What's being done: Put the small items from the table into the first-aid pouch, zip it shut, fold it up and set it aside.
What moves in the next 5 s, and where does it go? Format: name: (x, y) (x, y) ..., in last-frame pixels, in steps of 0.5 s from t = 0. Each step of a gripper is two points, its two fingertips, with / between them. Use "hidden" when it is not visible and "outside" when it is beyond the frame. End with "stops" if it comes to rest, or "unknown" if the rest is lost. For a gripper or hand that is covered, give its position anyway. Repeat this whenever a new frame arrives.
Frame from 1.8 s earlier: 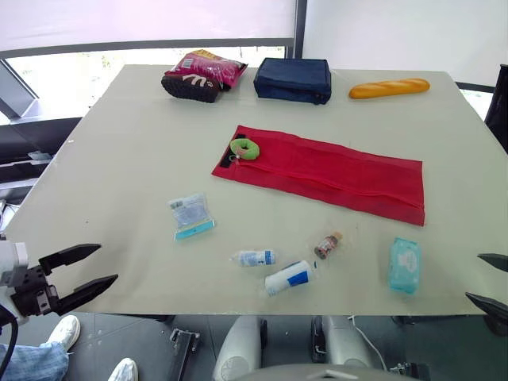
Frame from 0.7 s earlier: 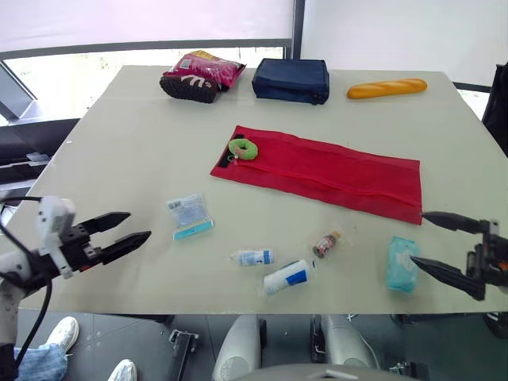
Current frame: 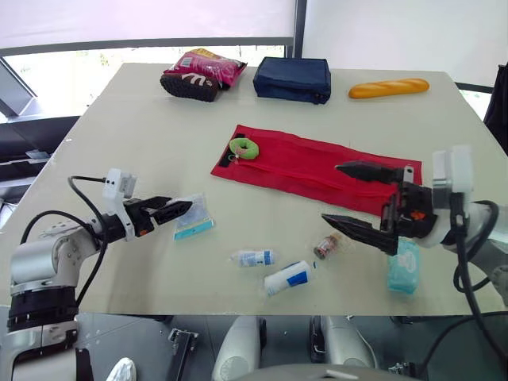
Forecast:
green plush donut keychain: (245, 148) (245, 148) (245, 148) (245, 148) (245, 148) (245, 148) (245, 148) (245, 148) (245, 148) (245, 153) (240, 175)
clear packet with blue strip: (191, 216) (202, 217) (228, 204) (268, 205) (293, 211) (306, 210) (332, 201) (346, 193) (343, 189) (342, 186) (322, 204)
left gripper: (172, 198)/(193, 202) (184, 197)/(191, 199) (217, 183)/(218, 185) (261, 179)/(263, 182) (267, 173)/(271, 178) (248, 158)/(255, 165) (223, 159)/(235, 171) (237, 154)/(242, 168) (247, 154)/(253, 168) (251, 166)/(254, 171) (252, 186)/(253, 190)
right gripper: (335, 167)/(321, 215) (333, 167)/(319, 215) (319, 171)/(304, 210) (295, 187)/(283, 215) (289, 199)/(283, 218) (298, 205)/(294, 213) (320, 199)/(319, 202) (333, 190)/(331, 192) (330, 186)/(328, 189) (329, 184)/(328, 186) (311, 199)/(309, 202)

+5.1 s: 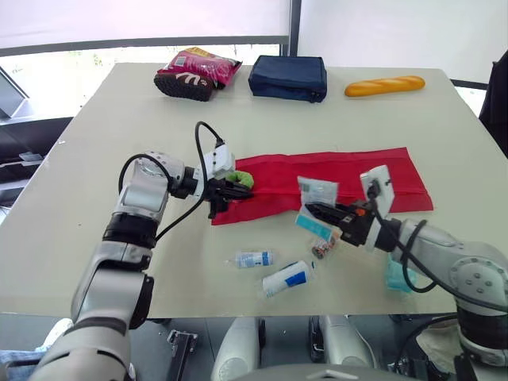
red first-aid pouch: (321, 184) (329, 183) (330, 180) (325, 174) (326, 165) (330, 171) (332, 175) stops
green plush donut keychain: (239, 180) (249, 179) (249, 173) (251, 166) (256, 153) (256, 165) (259, 174) (258, 175) (258, 180) stops
clear packet with blue strip: (317, 209) (280, 207) (270, 203) (268, 193) (273, 182) (275, 194) (278, 199) (279, 198) (281, 204) (289, 220) (293, 219)
left gripper: (252, 190)/(253, 194) (264, 187)/(265, 190) (263, 187)/(263, 190) (265, 185)/(265, 188) (272, 171)/(273, 174) (274, 180)/(275, 183) (277, 188)/(277, 191) (276, 187)/(277, 190) (276, 190)/(277, 193) stops
right gripper: (306, 203)/(305, 206) (271, 202)/(270, 204) (266, 195)/(264, 198) (267, 187)/(265, 190) (273, 175)/(272, 178) (273, 187)/(271, 190) (277, 192)/(275, 195) (277, 191)/(276, 194) (271, 196)/(269, 200) (285, 213)/(283, 216) (291, 212)/(290, 214)

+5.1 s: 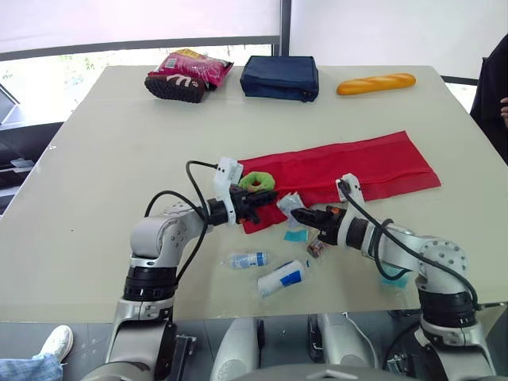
red first-aid pouch: (332, 175) (332, 175) (330, 174) (329, 171) (327, 170) (329, 167) (338, 165) (340, 165) (334, 166) (329, 166) (325, 167)
green plush donut keychain: (257, 183) (258, 182) (260, 175) (260, 170) (259, 169) (263, 166) (269, 171) (271, 187) (269, 207) (268, 226) (259, 235)
clear packet with blue strip: (294, 217) (285, 208) (280, 200) (278, 194) (277, 192) (279, 185) (287, 174) (288, 171) (283, 172) (279, 174) (274, 176)
left gripper: (277, 192)/(278, 195) (278, 193)/(278, 196) (278, 189)/(279, 192) (279, 185)/(279, 188) (278, 183)/(279, 186) (282, 182)/(282, 185) (289, 182)/(290, 185) (291, 182)/(291, 185) (287, 181)/(287, 184) (283, 180)/(283, 183) (279, 181)/(279, 184)
right gripper: (292, 210)/(291, 213) (284, 198)/(282, 201) (281, 191)/(280, 194) (281, 184)/(279, 187) (279, 184)/(277, 187) (282, 180)/(280, 183) (291, 174)/(289, 177) (294, 174)/(292, 177) (293, 176)/(291, 180) (292, 179)/(289, 182) (299, 182)/(295, 186)

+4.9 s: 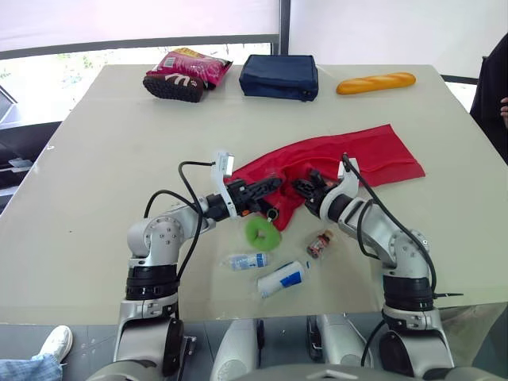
red first-aid pouch: (326, 167) (322, 168) (317, 185) (318, 189) (321, 190) (320, 190) (318, 191) (316, 191) (315, 196) stops
green plush donut keychain: (263, 234) (245, 237) (217, 223) (209, 213) (210, 210) (210, 211) (208, 214) (206, 216) (207, 233) (210, 238) (210, 239)
clear packet with blue strip: (275, 175) (266, 180) (250, 170) (249, 168) (251, 167) hidden hidden hidden hidden hidden hidden
left gripper: (281, 179)/(282, 183) (269, 188)/(270, 191) (245, 178)/(245, 182) (244, 174)/(249, 195) (277, 167)/(281, 197) (283, 172)/(286, 196) (281, 181)/(283, 194) (279, 190)/(280, 193) (281, 195)/(282, 198) (287, 194)/(295, 211) (298, 196)/(301, 207)
right gripper: (295, 180)/(292, 184) (313, 190)/(309, 194) (329, 200)/(321, 212) (358, 195)/(340, 222) (376, 189)/(355, 221) (379, 188)/(356, 222) (379, 190)/(356, 223) (379, 191)/(355, 224) (373, 194)/(350, 227) stops

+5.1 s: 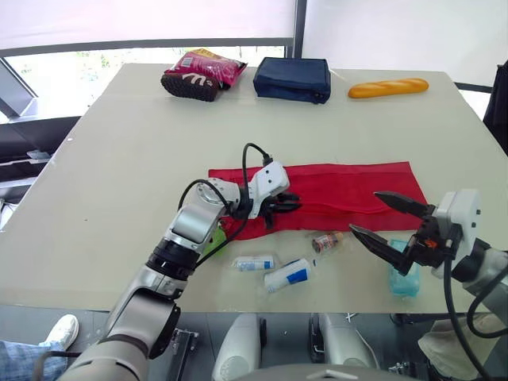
red first-aid pouch: (317, 198) (315, 196) (312, 195) (310, 194) stops
green plush donut keychain: (210, 239) (208, 238) (206, 236) (202, 234) (198, 232) (201, 236) (206, 240) (210, 245) (211, 250) (211, 253) (207, 249)
large white bandage roll with blue label: (287, 278) (287, 278) (288, 275) (291, 267) (294, 260) (294, 238) (293, 213) (292, 188) (288, 184) stops
small wrapped bandage roll: (254, 264) (253, 263) (252, 258) (252, 248) (252, 237) (252, 238) (252, 243) (252, 247) (255, 250) stops
left gripper: (300, 197)/(302, 206) (296, 195)/(298, 201) (292, 194)/(294, 197) (288, 193)/(289, 196) (283, 192)/(285, 195) (288, 191)/(289, 194) (294, 190)/(295, 193) (300, 189)/(301, 192) (298, 189)/(299, 192) (298, 187)/(298, 190) (294, 189)/(294, 192)
right gripper: (373, 193)/(348, 225) (344, 215)/(332, 256) (326, 231)/(321, 273) (322, 239)/(319, 266) (318, 248)/(317, 260) (312, 235)/(311, 243) (304, 217)/(303, 223) (297, 198)/(295, 202) (291, 195)/(290, 199) (288, 193)/(287, 197) (293, 198)/(288, 205)

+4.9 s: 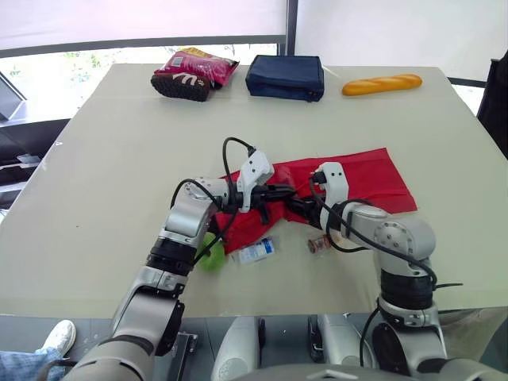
red first-aid pouch: (310, 193) (304, 189) (298, 186) (294, 186) (292, 186) (293, 186) (293, 185) (295, 184) (300, 185) (305, 185) (306, 185)
green plush donut keychain: (208, 251) (206, 243) (195, 233) (189, 232) (186, 231) (187, 230) (187, 230) (190, 230) (197, 234) (205, 242) (209, 247)
large white bandage roll with blue label: (286, 182) (287, 180) (279, 178) (275, 177) (274, 177) (276, 176) (277, 176) (279, 176) (284, 176) stops
small wrapped bandage roll: (256, 251) (256, 251) (256, 251) (256, 251) (256, 251) (256, 249) (256, 241) (290, 215) (309, 193) (302, 182) (298, 177)
left gripper: (294, 189)/(295, 192) (290, 188)/(291, 191) (279, 188)/(279, 191) (274, 189)/(275, 192) (272, 189)/(273, 192) (275, 188)/(276, 191) (275, 189)/(276, 192) (278, 189)/(280, 192) (286, 189)/(287, 192) (293, 190)/(294, 193) (294, 191)/(294, 194)
right gripper: (287, 198)/(284, 203) (318, 197)/(306, 213) (419, 206)/(410, 251) (398, 202)/(394, 251) (346, 205)/(346, 254) (271, 221)/(274, 260) (272, 229)/(273, 245) (305, 214)/(304, 220) (319, 195)/(317, 200) (307, 186)/(305, 191) (304, 185)/(299, 192)

